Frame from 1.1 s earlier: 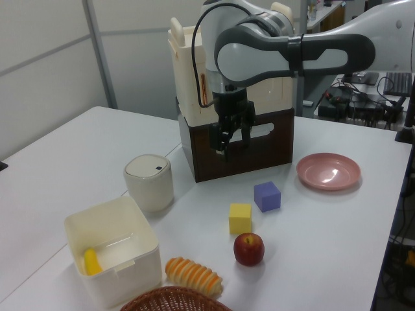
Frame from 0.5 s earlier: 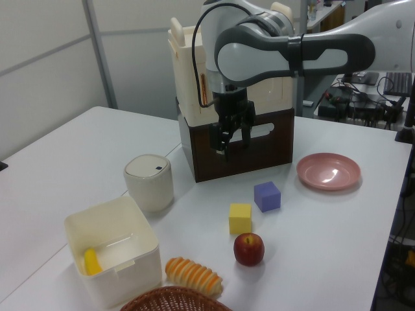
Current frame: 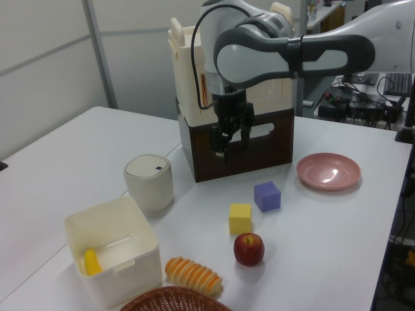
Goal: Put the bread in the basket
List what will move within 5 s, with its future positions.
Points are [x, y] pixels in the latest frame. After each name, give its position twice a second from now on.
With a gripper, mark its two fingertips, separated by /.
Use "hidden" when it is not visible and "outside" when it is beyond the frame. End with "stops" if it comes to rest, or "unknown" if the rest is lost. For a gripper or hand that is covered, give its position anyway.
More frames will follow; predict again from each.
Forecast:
striped bread roll: [194, 277] [194, 277] [194, 277] [194, 277] [194, 277] [197, 273] [210, 252] [195, 287] [182, 310] stops
gripper: [246, 145]/[225, 162] [229, 178]/[211, 200] [200, 230]/[180, 253] [196, 256]/[177, 281] [198, 264]/[181, 289] [194, 270]/[187, 280] [209, 248]/[203, 256] [195, 288]/[188, 303] [193, 268]/[173, 303] [202, 200]/[180, 224] [237, 144]/[214, 162]

